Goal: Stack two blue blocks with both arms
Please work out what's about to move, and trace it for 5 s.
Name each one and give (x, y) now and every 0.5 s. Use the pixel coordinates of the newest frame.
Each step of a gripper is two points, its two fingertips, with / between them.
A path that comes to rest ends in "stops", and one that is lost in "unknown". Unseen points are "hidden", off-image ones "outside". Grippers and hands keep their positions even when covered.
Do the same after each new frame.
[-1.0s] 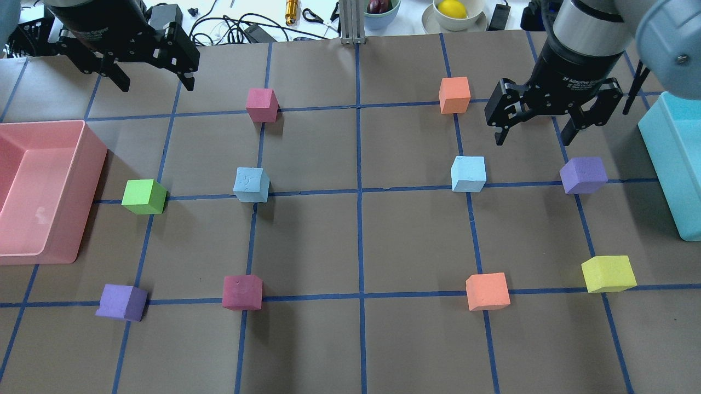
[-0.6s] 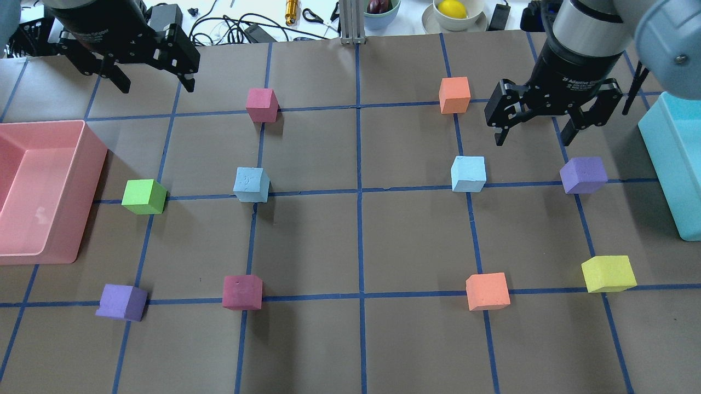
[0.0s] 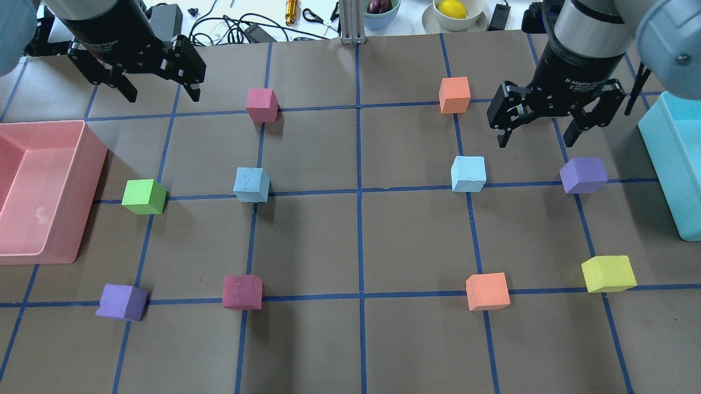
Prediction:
light blue block: (252, 185) (252, 185) (252, 185) (252, 185) (252, 185) (252, 185) (253, 185) (254, 185) (254, 182) (251, 177) (250, 171)
light blue block: (469, 174) (469, 174) (469, 174) (469, 174) (469, 174) (464, 173) (457, 171) (450, 169) (401, 165) (364, 153) (358, 160)
robot's left gripper: (138, 99)/(196, 98) (164, 120)/(216, 118) (206, 157)/(249, 152) (220, 168)/(260, 164) (226, 174)/(264, 170) (232, 184)/(269, 180) (236, 189)/(271, 186) (243, 189)/(265, 188) (244, 185)/(263, 184) (241, 180)/(261, 179) (240, 174)/(259, 173)
robot's right gripper: (503, 143)/(563, 143) (501, 145)/(561, 145) (497, 145)/(556, 144) (475, 137)/(523, 137) (457, 144)/(498, 144) (453, 156)/(492, 157) (456, 169)/(484, 170) (447, 163)/(468, 165) (392, 156)/(414, 159) (356, 145)/(377, 146) (351, 154)/(371, 155)

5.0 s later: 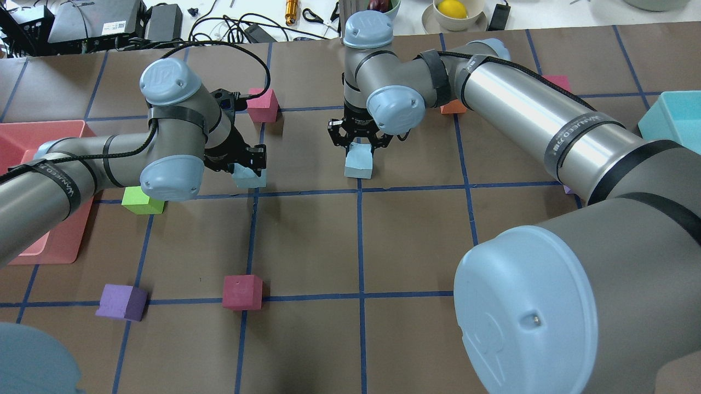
light blue block: (250, 172) (249, 161) (275, 149) (305, 138) (338, 137) (353, 145) stops
robot's left gripper: (240, 175)/(259, 173) (239, 164)/(258, 163) (242, 156)/(262, 154) (284, 136)/(305, 132) (328, 139)/(348, 134) (344, 145)/(364, 140) (347, 150)/(367, 146) (339, 150)/(376, 142) (335, 135)/(375, 128) (260, 97)/(305, 93) (163, 79)/(213, 79)
robot's right gripper: (351, 154)/(371, 154) (346, 152)/(377, 154) (369, 124)/(410, 125) (431, 108)/(478, 108) (470, 132)/(524, 132) (479, 130)/(534, 130) (480, 136)/(537, 136) (481, 138)/(537, 138) (481, 138)/(538, 138) (484, 137)/(542, 135) (486, 147)/(543, 144)

